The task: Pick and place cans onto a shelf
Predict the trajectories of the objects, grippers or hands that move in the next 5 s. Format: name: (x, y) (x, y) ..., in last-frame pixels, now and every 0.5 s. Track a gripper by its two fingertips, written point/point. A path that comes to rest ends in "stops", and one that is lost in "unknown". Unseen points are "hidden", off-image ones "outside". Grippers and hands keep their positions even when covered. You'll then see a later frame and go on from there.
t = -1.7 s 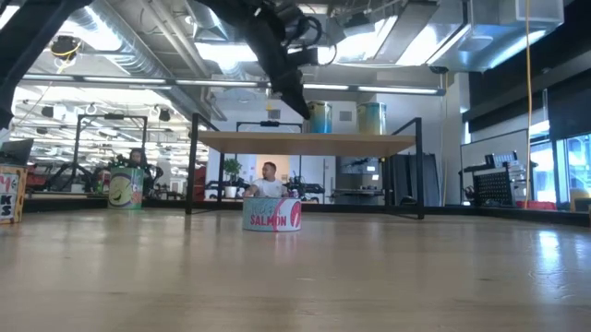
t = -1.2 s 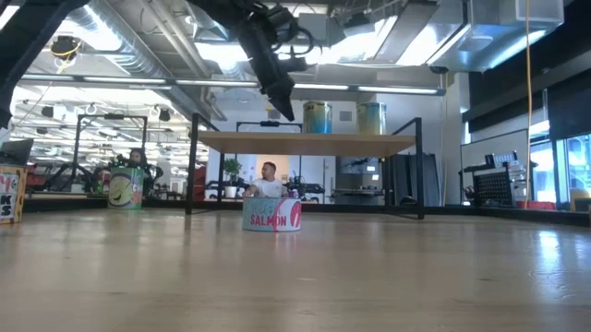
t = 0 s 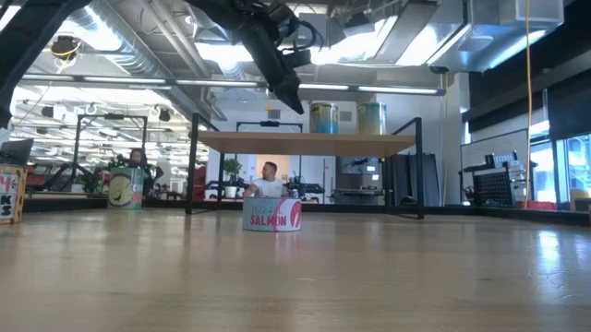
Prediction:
robot's left gripper: (303, 109)/(303, 109) (289, 87)/(289, 87) (248, 46)/(248, 46) outside outside outside outside outside outside outside outside

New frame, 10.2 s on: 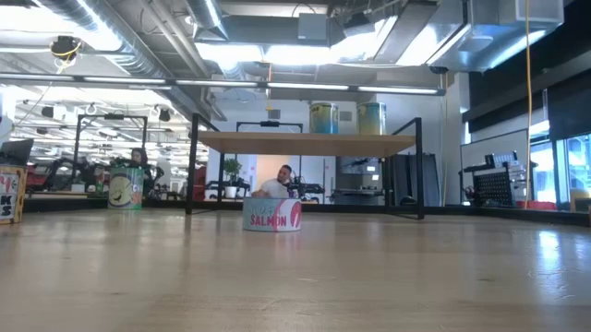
pink yogurt cup: hidden (519, 15) (455, 33) (398, 72) (384, 110) (386, 121) stops
robot's left gripper: outside outside outside outside outside outside outside outside outside (26, 75)/(28, 74) (33, 97)/(37, 96)
robot's right gripper: outside outside (449, 23)/(449, 23) (398, 50)/(398, 50) (390, 103)/(390, 103) (390, 113)/(391, 114) (394, 115)/(395, 116) (377, 86)/(379, 88) (357, 24)/(356, 28) (353, 7)/(352, 12) (353, 4)/(352, 10)

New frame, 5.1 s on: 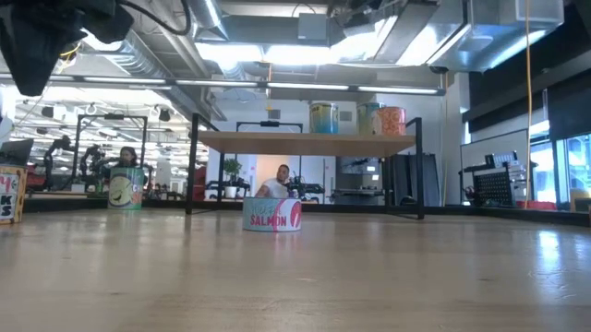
orange black beans can: (5, 195) (5, 195) (5, 195) (5, 195) (5, 195) (8, 187) (24, 147) (96, 74) (217, 52) (282, 70) (295, 96)
robot's left gripper: (33, 97)/(37, 96) (7, 132)/(12, 132) (11, 149)/(15, 149) (9, 156)/(13, 157) outside outside outside (106, 53)/(106, 53) (221, 26)/(221, 26) (280, 52)/(280, 52) (305, 94)/(305, 94)
robot's right gripper: (353, 4)/(352, 10) (353, 4)/(352, 10) (353, 4)/(352, 10) (353, 5)/(352, 10) (353, 5)/(352, 10) outside outside outside outside outside/(350, 1) (357, 2)/(355, 8)

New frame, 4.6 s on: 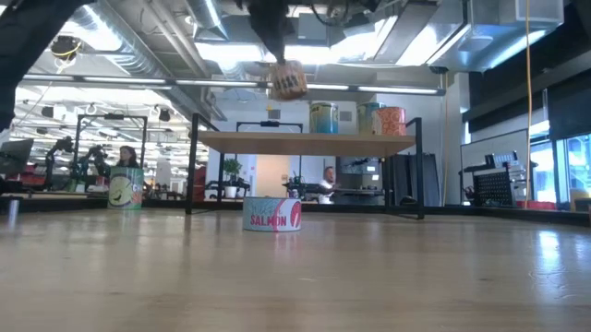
orange black beans can: (287, 80) (297, 100) (307, 120) (309, 120) (309, 121) (307, 122) (307, 122) (307, 122) (308, 122) (311, 122) (324, 121)
robot's left gripper: (284, 61)/(284, 61) (303, 102)/(303, 102) (306, 105)/(305, 105) (307, 105)/(307, 105) (308, 104)/(308, 104) (306, 96)/(306, 96) (290, 83)/(289, 83) (284, 99)/(284, 99) (289, 118)/(289, 118) (297, 115)/(297, 115) (314, 108)/(314, 108)
robot's right gripper: outside/(351, 4) (357, 3)/(356, 8) (357, 3)/(355, 8) (357, 3)/(355, 8) (357, 3)/(355, 8) (357, 3)/(355, 8) (357, 3)/(355, 8) (365, 8)/(365, 12) (369, 18)/(369, 20) stops

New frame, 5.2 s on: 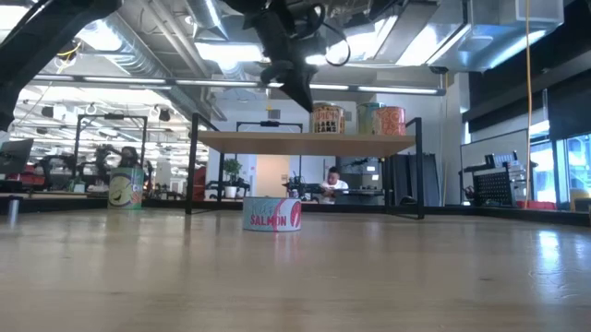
robot's left gripper: (315, 107)/(315, 107) (275, 66)/(275, 66) (223, 24)/(223, 24) (156, 45)/(156, 45) (123, 87)/(125, 87) (115, 108)/(119, 110) (135, 130)/(140, 130) (142, 160)/(147, 161) (142, 162)/(147, 163) (142, 162)/(147, 163) (139, 170)/(144, 171)
robot's right gripper: (370, 18)/(370, 21) (372, 19)/(372, 22) (372, 19)/(372, 22) (372, 19)/(372, 22) (372, 19)/(372, 21) outside/(366, 1) stops

